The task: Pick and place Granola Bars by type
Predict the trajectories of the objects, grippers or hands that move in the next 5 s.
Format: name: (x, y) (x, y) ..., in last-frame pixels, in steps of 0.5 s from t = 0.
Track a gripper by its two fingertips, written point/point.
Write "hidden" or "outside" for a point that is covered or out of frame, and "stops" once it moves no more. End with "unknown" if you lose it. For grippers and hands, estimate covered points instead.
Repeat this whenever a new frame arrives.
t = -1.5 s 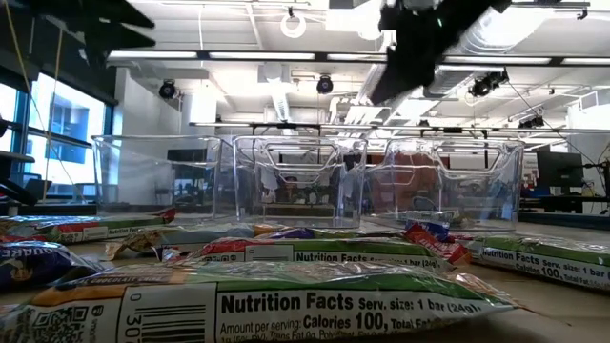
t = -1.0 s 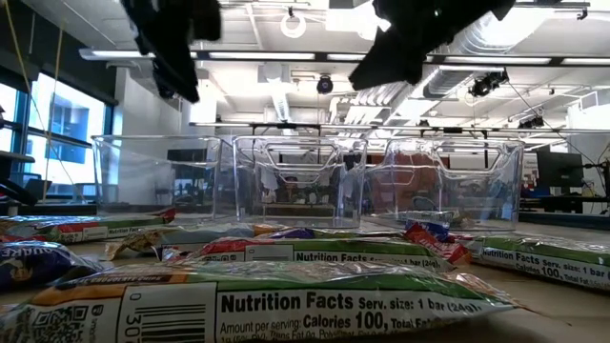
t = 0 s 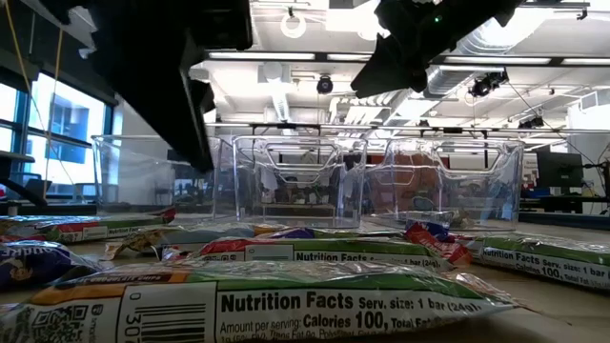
orange and white granola bar: (195, 240) (195, 238) (195, 236) (195, 234) (231, 144) (281, 107) (318, 87) (340, 75) (349, 72) (349, 73) (375, 103)
robot's left gripper: (217, 166)/(208, 155) (199, 233)/(188, 232) (181, 241)/(166, 237) (169, 260)/(162, 260) (202, 148)/(198, 147) (271, 102)/(270, 102) (313, 87)/(313, 88) (331, 72)/(331, 74) (338, 68)/(339, 70) (340, 68)/(340, 71) (330, 66)/(332, 76)
robot's right gripper: (353, 87)/(358, 93) (355, 90)/(359, 94) (358, 94)/(362, 98) (357, 94)/(361, 98) (359, 93)/(362, 99) (356, 63)/(353, 75) (356, 71)/(355, 80) (357, 68)/(355, 77) (357, 71)/(356, 73) (358, 71)/(357, 73) (379, 110)/(379, 111)

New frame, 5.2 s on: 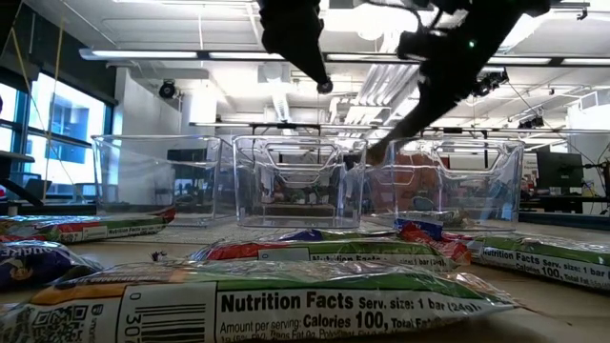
orange and white granola bar: (400, 132) (428, 163) (433, 186) (431, 206) (431, 214) stops
red and green granola bar: (91, 228) (91, 228) (91, 228) (91, 228) (91, 228) (87, 225) (81, 221) (115, 177) (164, 119) (247, 91) (293, 139)
robot's left gripper: (323, 66)/(325, 77) (315, 71)/(320, 80) (291, 48)/(298, 53) outside (141, 31)/(144, 4) (99, 176)/(118, 175) (106, 221)/(126, 227) (100, 220)/(116, 228) (144, 171)/(146, 171) (280, 68)/(283, 67) (300, 147)/(302, 147)
robot's right gripper: (407, 134)/(408, 134) (444, 164)/(445, 163) (427, 175)/(428, 174) (418, 168)/(420, 163) (368, 91)/(369, 93) (359, 63)/(360, 66) (359, 63)/(360, 66) (359, 62)/(360, 66) (371, 107)/(374, 109) (364, 89)/(366, 94) (365, 92)/(367, 96)

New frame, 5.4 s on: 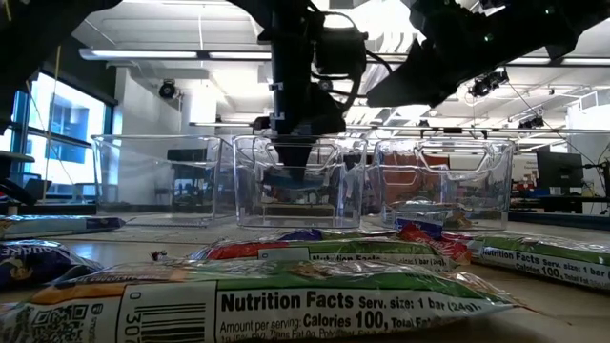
red and green granola bar: (291, 180) (291, 179) (317, 179) (313, 180) (300, 178) (303, 193) (305, 208) (306, 213) stops
robot's left gripper: (298, 178)/(300, 178) (299, 176)/(300, 176) (327, 174)/(329, 174) (318, 174)/(320, 174) (305, 177)/(307, 177) (294, 172)/(298, 173) (300, 171)/(307, 172) (286, 166)/(288, 165) (259, 61)/(262, 54) (176, 14)/outside (80, 111)/(74, 92)

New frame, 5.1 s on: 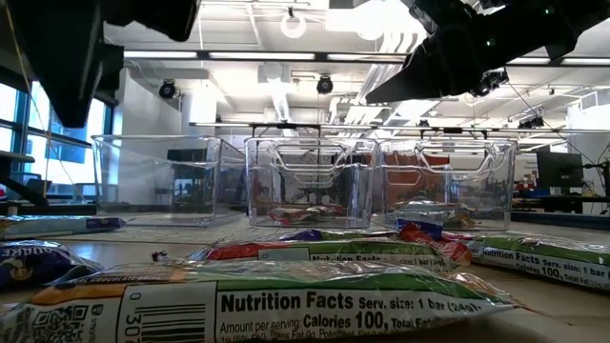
dark blue Quaker granola bar: (33, 264) (33, 264) (39, 259) (72, 241) (80, 233) (60, 237) (49, 239) (37, 240) (26, 239) (15, 235) (15, 235)
robot's left gripper: (74, 118)/(66, 93) outside (2, 281)/outside (76, 261)/(81, 263) (133, 243)/(143, 244) (56, 249)/(53, 255) (20, 244)/(10, 250) (26, 239)/(3, 247) (42, 225)/(23, 224) (5, 200)/outside outside

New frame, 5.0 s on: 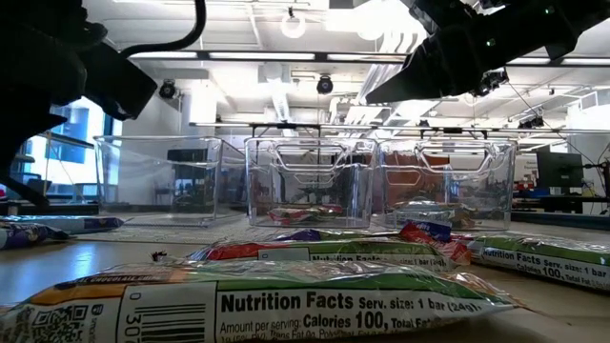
dark blue Quaker granola bar: (15, 235) (13, 217) (13, 238) (27, 239) (38, 239) (40, 235) (46, 224) (46, 233) (55, 218) (170, 58) (183, 147)
robot's left gripper: outside outside outside (40, 182)/(44, 189) (83, 133)/(90, 134) outside outside outside outside (173, 67)/(179, 67) (181, 140)/(186, 144)

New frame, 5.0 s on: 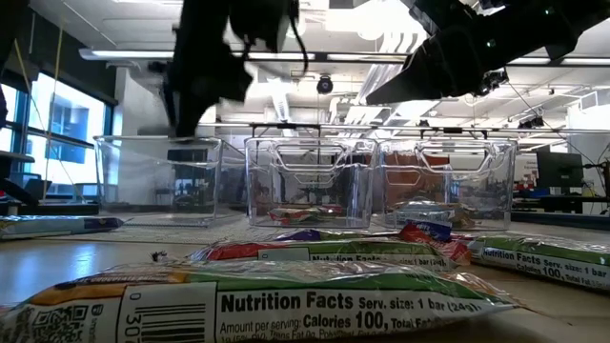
dark blue Quaker granola bar: (183, 147) (179, 187) (177, 212) stops
blue and white granola bar: (55, 226) (55, 226) (55, 226) (55, 226) (55, 226) (55, 226) (56, 226) (58, 227) (58, 216) (82, 147) (107, 84)
robot's left gripper: (181, 140)/(186, 144) (187, 191)/(195, 195) (187, 109)/(196, 110) (137, 75)/(153, 73) (65, 129)/(79, 131) (39, 190)/(48, 199) (37, 224)/(46, 235) (37, 235)/(47, 245) (39, 231)/(47, 238) (64, 160)/(71, 163) (148, 95)/(156, 98)

